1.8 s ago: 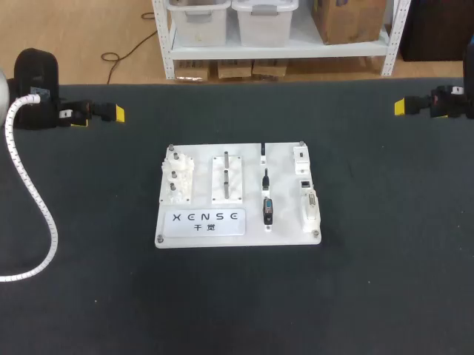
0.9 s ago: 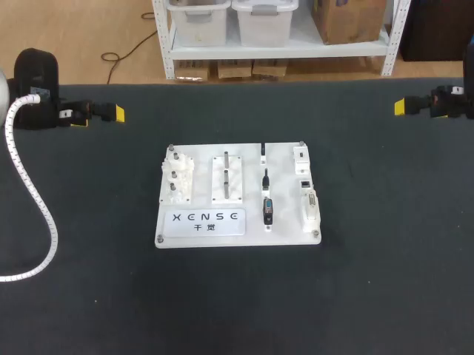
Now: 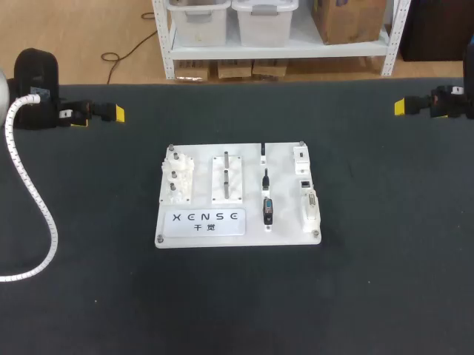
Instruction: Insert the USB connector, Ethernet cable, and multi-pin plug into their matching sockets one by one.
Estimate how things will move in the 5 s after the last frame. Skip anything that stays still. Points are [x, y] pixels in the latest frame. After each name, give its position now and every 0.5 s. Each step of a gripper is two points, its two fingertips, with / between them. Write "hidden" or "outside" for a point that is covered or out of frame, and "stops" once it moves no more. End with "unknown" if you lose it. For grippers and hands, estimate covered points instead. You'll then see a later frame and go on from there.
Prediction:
left gripper: [124, 115]/[88, 122] [136, 132]/[101, 128] [134, 172]/[121, 149] [134, 179]/[132, 150] [135, 178]/[139, 147] stops
right gripper: [396, 109]/[433, 114] [396, 109]/[433, 114] [396, 109]/[433, 114] [396, 109]/[433, 114] [396, 109]/[433, 114] [394, 110]/[432, 115] [371, 114]/[411, 118] [294, 121]/[338, 123] [253, 138]/[296, 139] [243, 148]/[287, 148] [242, 151]/[286, 152]

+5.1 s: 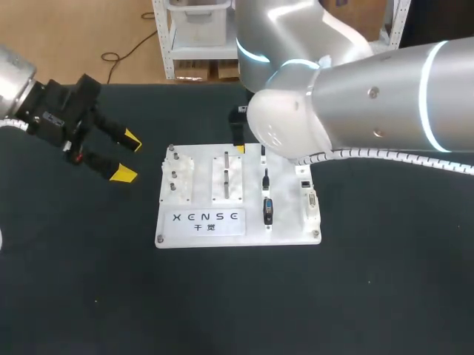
small black USB connector: [263, 149] [263, 149] [263, 149] [263, 149] [263, 149] [262, 144] [278, 138] [293, 142] [300, 149] stops
right gripper: [242, 152]/[286, 152] [247, 154]/[284, 154] [250, 152]/[278, 152] [253, 150]/[274, 150] [256, 150]/[271, 150] [257, 144]/[267, 144] [275, 140]/[282, 140] [290, 142]/[297, 142] [297, 148]/[304, 148] stops

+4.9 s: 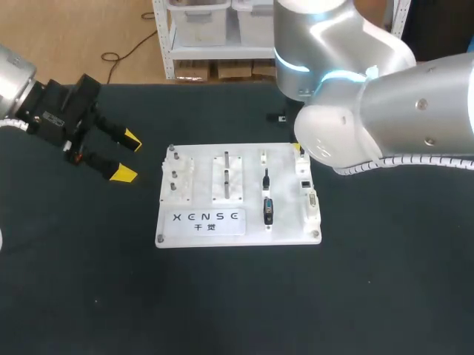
black Ethernet plug: [266, 180] [267, 180] [267, 180] [266, 180] [266, 180] [266, 180] [272, 173] [292, 165] [306, 169] [308, 172] [307, 174]
right gripper: [299, 149]/[306, 149] [300, 152]/[307, 152] [281, 161]/[297, 161] [262, 171]/[288, 171] [254, 179]/[278, 179] [261, 183]/[272, 183] [268, 176]/[277, 176] [288, 168]/[297, 168] [301, 173]/[311, 173] [303, 175]/[313, 175] [302, 177]/[312, 177]

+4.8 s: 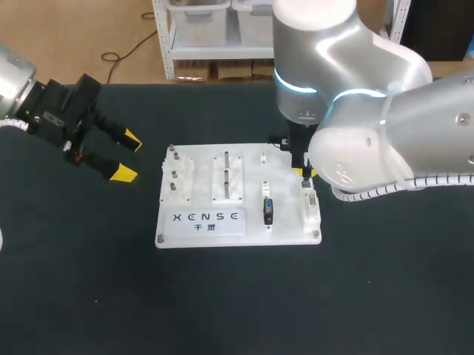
black and blue multi-pin plug: [268, 212] [269, 212] [269, 212] [268, 212] [268, 212] [268, 212] [268, 212] [268, 212] [269, 207] [281, 194] [302, 186]
right gripper: [302, 176]/[312, 176] [302, 180]/[312, 180] [299, 179]/[315, 179] [276, 166]/[318, 166] [248, 188]/[295, 188] [247, 205]/[285, 205] [255, 214]/[278, 215] [260, 211]/[277, 212] [263, 206]/[274, 207] [275, 193]/[287, 194] [296, 185]/[308, 185]

